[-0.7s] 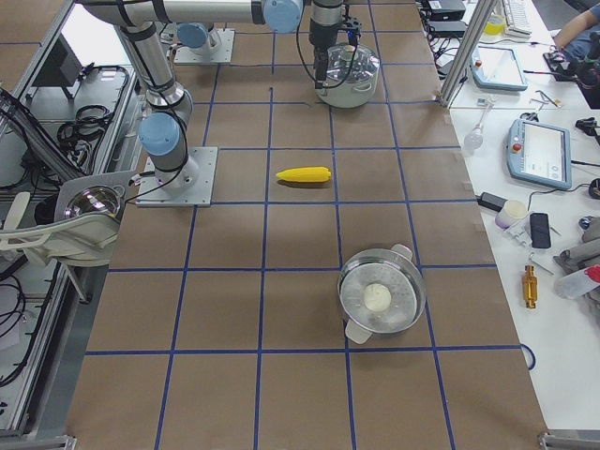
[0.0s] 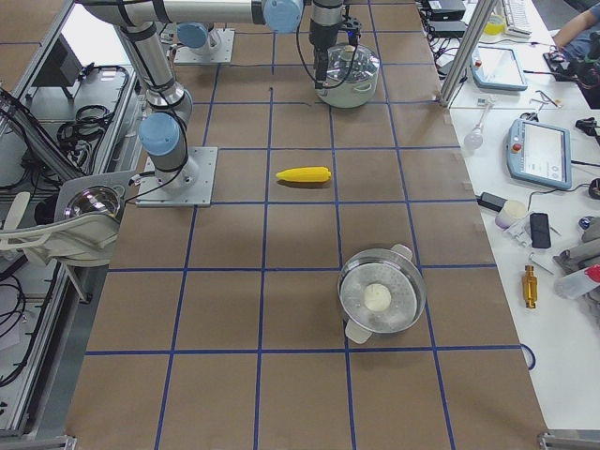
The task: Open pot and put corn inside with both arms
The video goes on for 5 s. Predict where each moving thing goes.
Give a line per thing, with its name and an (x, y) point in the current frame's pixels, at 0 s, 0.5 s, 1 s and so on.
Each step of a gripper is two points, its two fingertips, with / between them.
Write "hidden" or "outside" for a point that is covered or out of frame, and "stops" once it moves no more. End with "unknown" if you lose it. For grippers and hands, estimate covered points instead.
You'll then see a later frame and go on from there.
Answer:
yellow corn cob: (304, 174) (304, 174) (304, 174) (304, 174) (304, 174) (304, 174) (304, 174) (304, 174) (304, 174) (308, 168) (324, 143)
glass pot lid: (348, 60) (348, 60) (348, 60) (348, 60) (348, 60) (348, 60) (348, 60) (348, 60) (348, 60) (348, 54) (348, 27)
left gripper: (320, 88)/(320, 78) (319, 89)/(319, 79) (318, 90)/(318, 80) (321, 92)/(321, 82) (325, 96)/(325, 85) (325, 110)/(325, 100) (319, 147)/(319, 136) (314, 165)/(314, 154) (309, 175)/(309, 164) (310, 177)/(310, 166) (327, 151)/(327, 140)
right gripper: outside outside outside outside outside (354, 44)/(353, 36) (355, 52)/(354, 44) (355, 54)/(354, 46) (355, 54)/(354, 47) (354, 53)/(353, 48) outside

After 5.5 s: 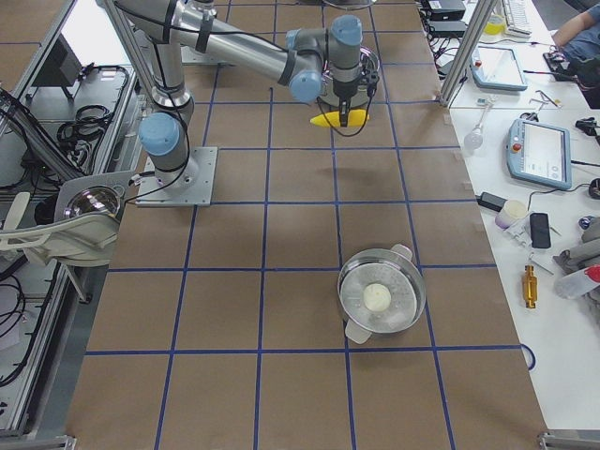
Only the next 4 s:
yellow corn cob: (340, 118) (349, 83) (356, 52) (353, 62) (350, 71) stops
glass pot lid: (348, 1) (339, 11) (332, 20) (331, 25) (331, 29) stops
left gripper: (344, 126)/(343, 116) (353, 90)/(352, 82) (362, 57)/(361, 50) (361, 60)/(360, 52) (359, 63)/(359, 54) (364, 66)/(363, 56) (358, 73)/(357, 62) (339, 81)/(339, 71) (322, 89)/(322, 79)

